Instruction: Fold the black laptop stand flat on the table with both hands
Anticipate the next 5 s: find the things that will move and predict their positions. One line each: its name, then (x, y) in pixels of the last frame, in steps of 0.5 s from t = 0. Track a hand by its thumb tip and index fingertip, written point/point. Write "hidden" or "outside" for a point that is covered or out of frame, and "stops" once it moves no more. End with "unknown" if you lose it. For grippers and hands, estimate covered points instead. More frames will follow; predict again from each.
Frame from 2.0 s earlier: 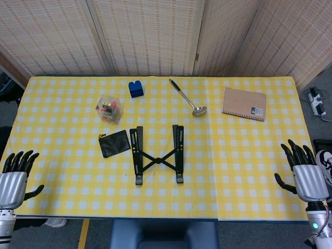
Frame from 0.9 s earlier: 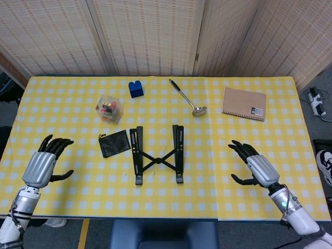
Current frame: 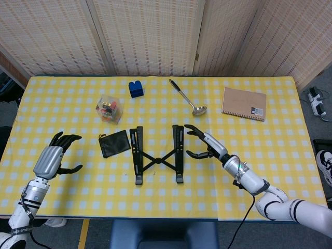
black folding laptop stand: (157, 155) (155, 155) (158, 159) (159, 160) (159, 160) (156, 168) stops
left robot hand: (82, 166)/(81, 137) (83, 165)/(82, 137) (90, 170)/(90, 140) (103, 177)/(107, 147) (95, 173)/(96, 145) (89, 171)/(90, 143) (93, 175)/(95, 147) (100, 188)/(104, 153) (108, 198)/(115, 160) (127, 199)/(135, 160) (138, 195)/(145, 158)
right robot hand: (187, 151)/(187, 133) (178, 147)/(169, 132) (184, 168)/(169, 155) (189, 176)/(175, 161) (185, 176)/(172, 165) (186, 174)/(172, 166) (187, 176)/(174, 166) (189, 180)/(175, 165) (187, 180)/(173, 165) (186, 181)/(172, 166) (185, 182)/(171, 168)

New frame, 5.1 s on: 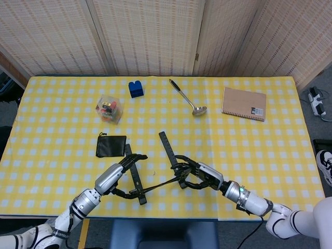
black folding laptop stand: (155, 170) (157, 176) (156, 179) (156, 179) (157, 179) (160, 177) stops
left robot hand: (139, 195)/(147, 157) (128, 183)/(131, 147) (120, 179)/(122, 144) (116, 190)/(122, 154) (126, 191)/(133, 156) (125, 189)/(131, 159) (124, 193)/(131, 174) (130, 193)/(135, 180) (132, 190)/(136, 182) (132, 190)/(134, 185) (131, 189)/(132, 184)
right robot hand: (185, 183)/(171, 168) (184, 193)/(168, 177) (182, 206)/(163, 189) (184, 207)/(166, 189) (185, 207)/(168, 190) (187, 207)/(169, 188) (190, 199)/(172, 178) (191, 195)/(173, 175) (191, 194)/(174, 174) stops

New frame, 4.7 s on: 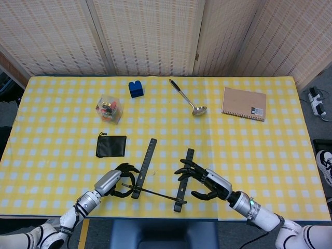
left robot hand: (133, 190)/(134, 186) (130, 188)/(131, 183) (128, 186)/(130, 174) (121, 183)/(124, 160) (111, 177)/(111, 152) (105, 172)/(109, 145) (106, 164)/(109, 139) (112, 159)/(121, 132) (126, 156)/(139, 129) (135, 155)/(149, 129) (132, 154)/(145, 127)
right robot hand: (191, 192)/(174, 173) (191, 192)/(175, 172) (190, 195)/(176, 170) (182, 202)/(170, 170) (168, 202)/(160, 169) (178, 183)/(177, 151) (201, 168)/(204, 141) (202, 173)/(203, 161) (193, 178)/(192, 173) (192, 176)/(189, 168) (195, 169)/(191, 161)

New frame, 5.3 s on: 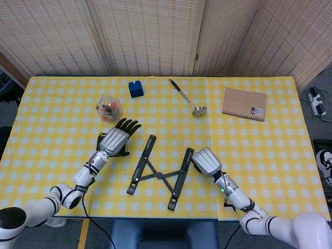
black folding laptop stand: (160, 173) (157, 172) (150, 173) (151, 173) (153, 174) (153, 174) (153, 174) (152, 175) (151, 176) (149, 176) (147, 177)
left robot hand: (129, 153)/(141, 126) (127, 153)/(139, 125) (126, 153)/(137, 125) (128, 155)/(141, 128) (131, 158)/(144, 131) (131, 157)/(144, 132) (132, 159)/(146, 133) (132, 160)/(147, 134) (135, 162)/(150, 137) (137, 164)/(153, 139) (137, 163)/(152, 137)
right robot hand: (195, 166)/(191, 158) (187, 163)/(182, 155) (179, 167)/(175, 159) (177, 177)/(171, 170) (176, 179)/(171, 172) (178, 180)/(173, 172) (177, 180)/(172, 172) (174, 179)/(169, 171) (169, 178)/(164, 169) (163, 176)/(157, 169) (159, 178)/(151, 170)

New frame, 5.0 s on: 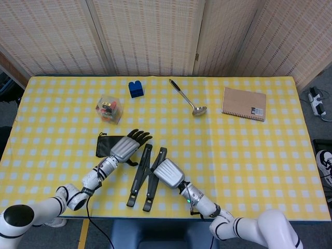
left robot hand: (137, 163)/(152, 137) (127, 156)/(136, 126) (116, 156)/(128, 124) (113, 156)/(125, 124) (111, 157)/(122, 124) (110, 157)/(121, 125) (110, 158)/(121, 126) (111, 157)/(122, 125) (110, 156)/(120, 124) (103, 152)/(107, 120) (80, 155)/(77, 124)
right robot hand: (159, 178)/(151, 170) (160, 185)/(138, 167) (150, 187)/(131, 178) (149, 188)/(130, 179) (147, 189)/(128, 180) (145, 187)/(126, 178) (143, 185)/(128, 176) (145, 184)/(130, 176) (149, 181)/(132, 171) (174, 170)/(153, 150) (226, 165)/(218, 136)

